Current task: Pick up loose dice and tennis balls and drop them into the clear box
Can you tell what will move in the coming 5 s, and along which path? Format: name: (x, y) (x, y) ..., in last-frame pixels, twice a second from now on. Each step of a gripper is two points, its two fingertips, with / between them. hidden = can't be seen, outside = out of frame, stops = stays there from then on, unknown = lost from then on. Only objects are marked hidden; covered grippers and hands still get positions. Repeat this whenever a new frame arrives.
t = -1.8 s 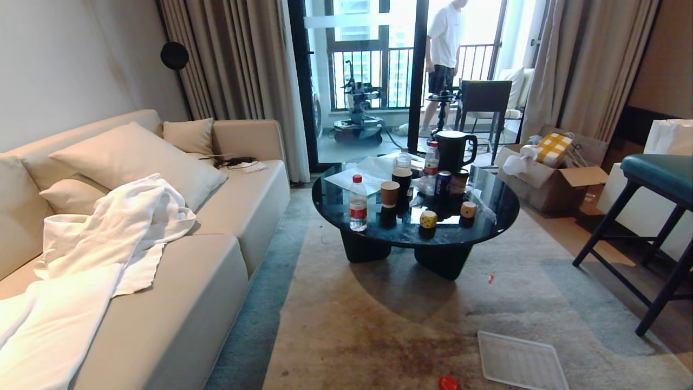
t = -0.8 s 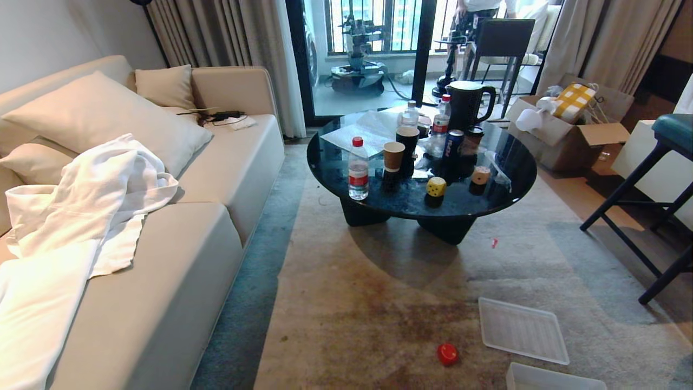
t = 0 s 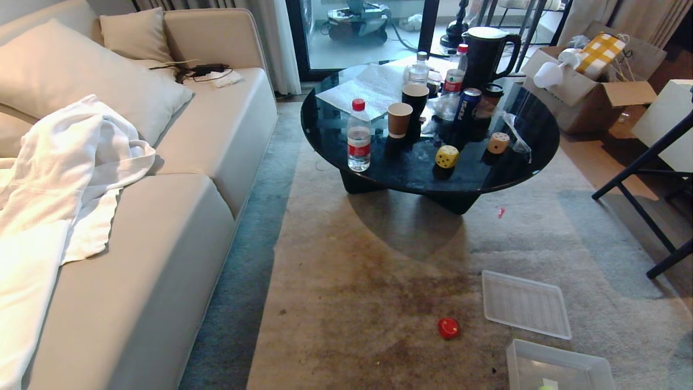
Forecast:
red die: (448, 328) (450, 313) (453, 299) (455, 285) (459, 272) (464, 260) (471, 248) (477, 238) (482, 233) (487, 227) (489, 224)

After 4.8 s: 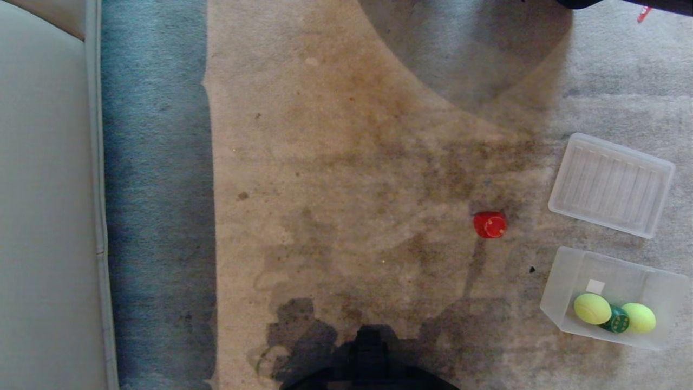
red die: (489, 224) (489, 224) (489, 224) (489, 224) (489, 224) (489, 224) (489, 224) (489, 224) (493, 222) (501, 220) (520, 218)
robot's right gripper: outside (664, 295)/(665, 295) (565, 255)/(567, 255) (522, 270)/(549, 263) (496, 267)/(526, 245) (489, 254)/(522, 231) (479, 240)/(513, 217) (480, 241)/(508, 222) (482, 237)/(499, 225) (491, 237)/(509, 225) (513, 232)/(534, 221)

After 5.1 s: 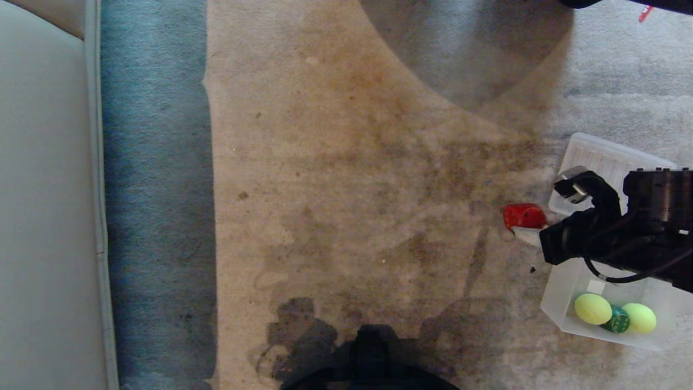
red die: (524, 218) (569, 254) (635, 329) (673, 382) (685, 386) (690, 384) stops
robot's right gripper: (517, 232)/(538, 221) (553, 253)/(578, 245) (631, 343)/(661, 334) outside outside outside outside stops

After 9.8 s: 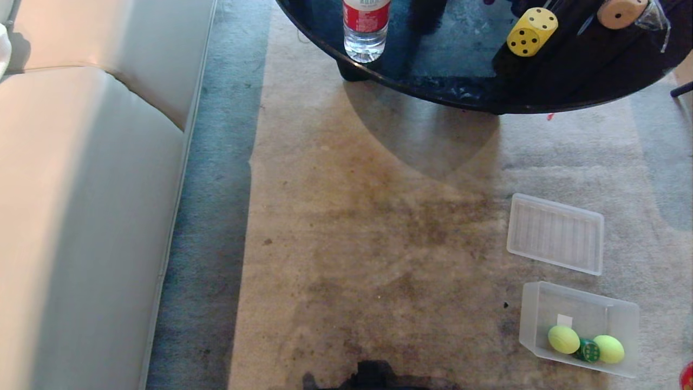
red die: (692, 383) (692, 383) (692, 383) (692, 383) (692, 382) (692, 382) (692, 382) (692, 382) (676, 343) (658, 300) (640, 258)
robot's right gripper: outside outside outside outside outside outside outside outside outside outside (627, 262)/(664, 270)

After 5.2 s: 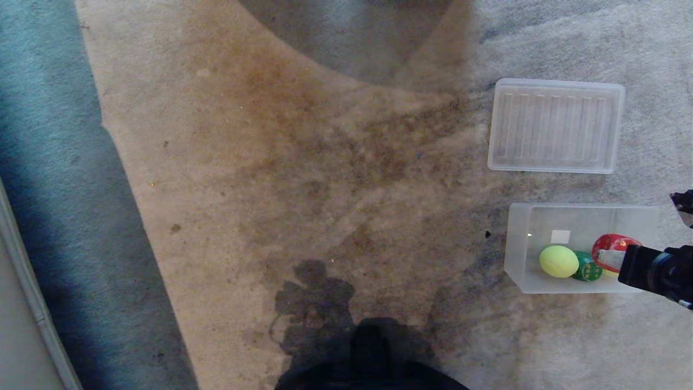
red die: (616, 253) (576, 238) (536, 252) (532, 265) (532, 265) (532, 265) (532, 265) (532, 265) (529, 267) (521, 274) (515, 277)
robot's right gripper: (606, 256)/(640, 264) (573, 242)/(602, 249) (558, 243)/(602, 254) (572, 243)/(607, 252) (646, 300)/(648, 300) outside outside stops

